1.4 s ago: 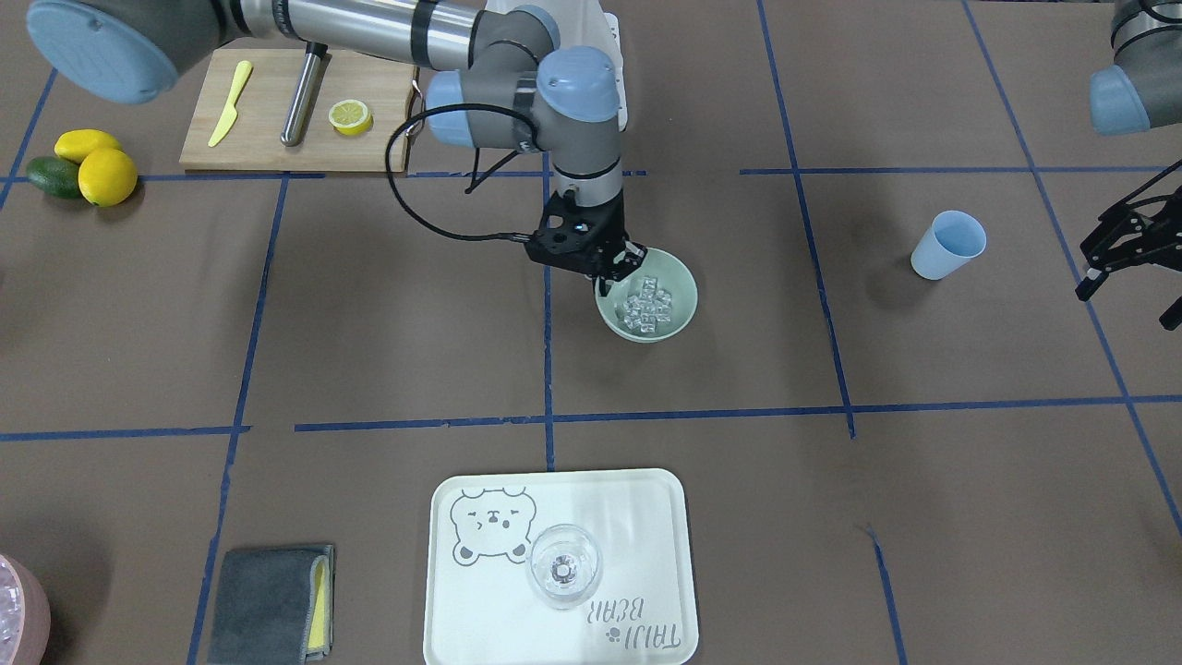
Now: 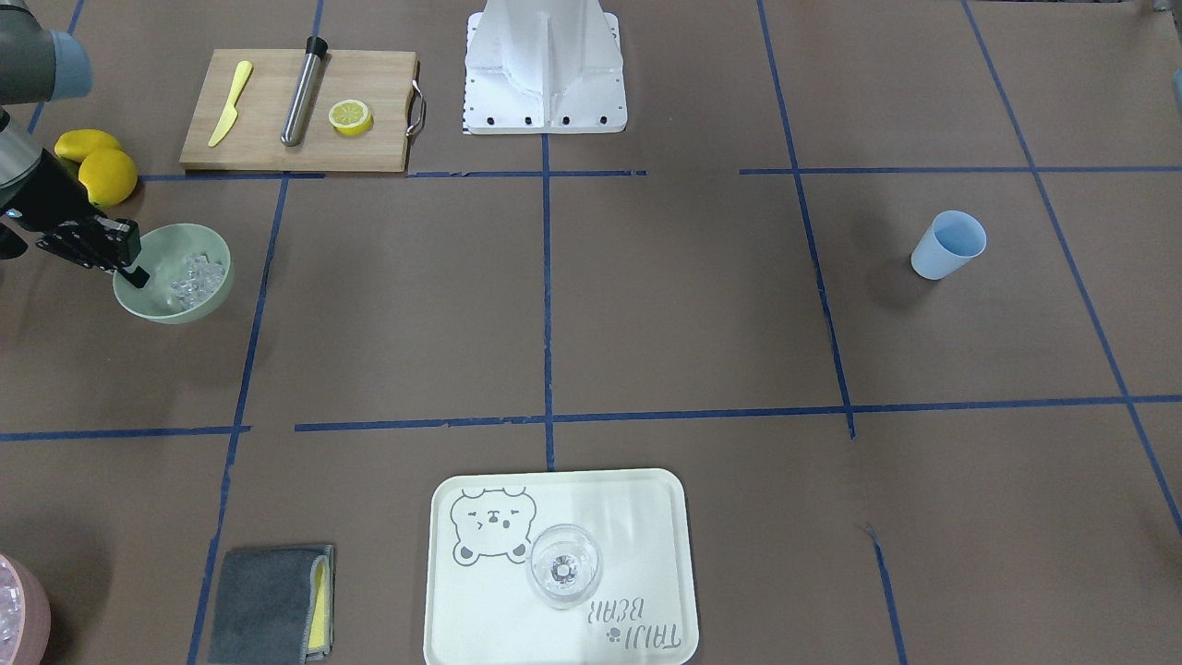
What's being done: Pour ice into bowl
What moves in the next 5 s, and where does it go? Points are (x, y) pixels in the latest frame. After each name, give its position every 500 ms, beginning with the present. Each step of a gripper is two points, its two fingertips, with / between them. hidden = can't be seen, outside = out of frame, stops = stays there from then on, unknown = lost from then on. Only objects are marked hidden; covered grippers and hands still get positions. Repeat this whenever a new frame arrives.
green bowl with ice: (172, 273) (159, 285) (165, 299) stops
robot's left gripper: outside outside outside outside outside/(1180, 273) outside outside/(1180, 260) outside/(1177, 257) outside/(1180, 263) outside/(1180, 251) outside
robot's right gripper: (145, 283)/(141, 283) (123, 292)/(120, 292) (138, 311)/(134, 311) (120, 304)/(82, 306) outside outside outside outside outside stops

